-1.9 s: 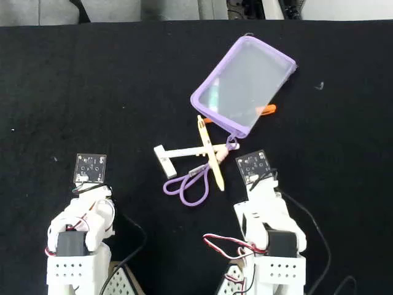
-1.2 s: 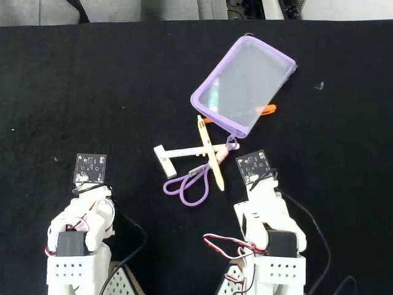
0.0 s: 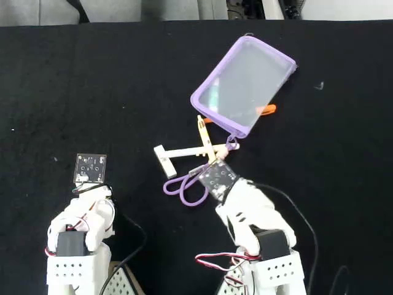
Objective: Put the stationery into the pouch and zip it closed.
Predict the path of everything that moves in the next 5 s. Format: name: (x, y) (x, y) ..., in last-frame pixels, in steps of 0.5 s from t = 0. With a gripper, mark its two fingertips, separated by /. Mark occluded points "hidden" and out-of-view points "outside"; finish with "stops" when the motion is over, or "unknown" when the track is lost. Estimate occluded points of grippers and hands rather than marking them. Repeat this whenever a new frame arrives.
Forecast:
right gripper: (216, 189)/(225, 182) (181, 168)/(205, 143) (176, 169)/(199, 147) (170, 170)/(194, 152) (166, 174)/(189, 158) (165, 183)/(187, 166) (168, 187)/(188, 170) (168, 183)/(188, 167) (171, 174)/(192, 159) (177, 164)/(199, 150) (184, 159)/(206, 146)

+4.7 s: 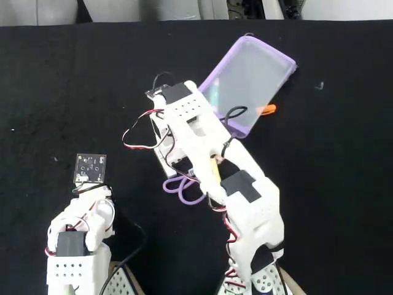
right gripper: (182, 160)/(204, 147) (185, 158)/(207, 146) (188, 157)/(210, 145) (186, 157)/(209, 145) (176, 160)/(199, 147) (168, 169)/(191, 154) (166, 182)/(188, 166) (168, 186)/(190, 170) (167, 189)/(188, 173) (165, 192)/(186, 176) (167, 195)/(184, 181)

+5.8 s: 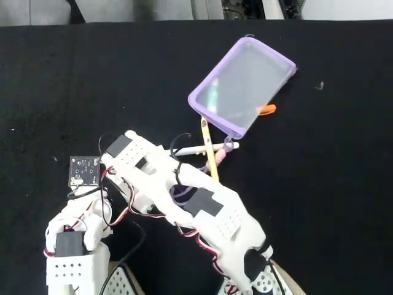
purple mesh zipper pouch with lanyard: (241, 89) (241, 89) (241, 90) (237, 90) (211, 91) (192, 96) (184, 109) (181, 120) (179, 119) (175, 111) (174, 109)
yellow pen: (210, 152) (210, 152) hidden hidden hidden (122, 132) stops
left gripper: (87, 184)/(92, 184) (88, 183)/(93, 184) (88, 183)/(93, 184) (88, 183)/(94, 184) (95, 184)/(100, 185) (109, 187)/(115, 188) (127, 189)/(133, 192) (145, 173)/(152, 176) (167, 127)/(173, 127) (152, 118)/(163, 120) (141, 111)/(155, 114)
right gripper: (173, 198)/(181, 191) (174, 194)/(179, 188) (176, 173)/(184, 168) (170, 127)/(179, 121) (158, 75)/(171, 68) (156, 37)/(173, 30) (167, 23)/(188, 17) (167, 28)/(188, 23) (160, 29)/(182, 24) (149, 38)/(171, 32) (151, 48)/(177, 41)

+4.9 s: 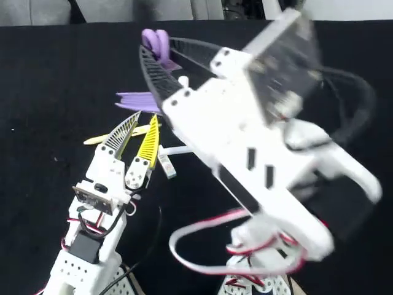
purple mesh zipper pouch with lanyard: (172, 106) (169, 116) (159, 113) (155, 111) (154, 111) (147, 112) (119, 119) (127, 118) (129, 123) (172, 159) (225, 184)
left gripper: (141, 111)/(155, 114) (136, 109)/(150, 112) (114, 106)/(127, 106) (120, 113)/(142, 116) (139, 124)/(170, 133) (141, 122)/(175, 131) (123, 118)/(157, 130) (108, 113)/(145, 117) (107, 113)/(143, 116) (90, 121)/(133, 124) (78, 128)/(125, 132)
right gripper: (140, 45)/(163, 37) (137, 17)/(163, 15) (107, 0)/(129, 0) (99, 0)/(120, 0) (97, 0)/(119, 0) (99, 0)/(122, 0) (95, 21)/(124, 10) (153, 20)/(180, 12) (165, 39)/(192, 32) (217, 58)/(245, 53) (280, 75)/(310, 74)

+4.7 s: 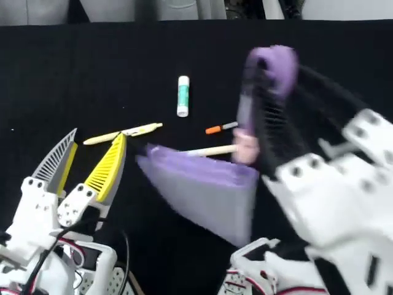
purple mesh zipper pouch with lanyard: (209, 187) (239, 181) (246, 187) (198, 207) (216, 177) (235, 146) (232, 146) (213, 185) (179, 184) (179, 165) (190, 152)
left gripper: (77, 128)/(123, 132) (80, 128)/(126, 132) (80, 128)/(127, 132) (84, 131)/(128, 135) (79, 128)/(123, 130) (73, 126)/(117, 125) (71, 125)/(115, 123) (70, 125)/(114, 123) (70, 125)/(114, 123) (85, 127)/(126, 128) (109, 131)/(147, 135)
right gripper: (259, 66)/(289, 62) (298, 83)/(328, 84) (259, 65)/(287, 66) (241, 112)/(269, 109) (250, 65)/(276, 63) (258, 19)/(284, 18) (245, 8)/(270, 7) (205, 47)/(227, 40) (181, 56)/(199, 45) (177, 38)/(194, 32) (195, 34)/(213, 30)

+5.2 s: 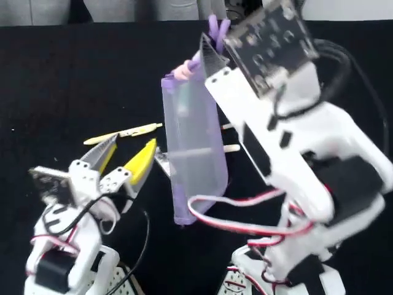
purple mesh zipper pouch with lanyard: (194, 146) (189, 162) (192, 166) (188, 154) (167, 141) (149, 139) (144, 145) (141, 153) (157, 157) (184, 161) (204, 136)
left gripper: (119, 133)/(155, 138) (143, 133)/(185, 148) (151, 128)/(192, 143) (159, 122)/(189, 130) (144, 128)/(165, 128) (131, 135)/(149, 137) (130, 140)/(147, 145) (127, 146)/(144, 152) (130, 144)/(155, 153) (143, 134)/(180, 152) (122, 148)/(165, 174)
right gripper: (203, 33)/(221, 29) (221, 56)/(243, 48) (237, 85)/(262, 79) (246, 99)/(271, 94) (252, 83)/(276, 79) (272, 45)/(292, 43) (291, 16)/(308, 15) (298, 0)/(313, 0) (311, 4)/(326, 2) (336, 10)/(352, 6) (338, 11)/(354, 6)

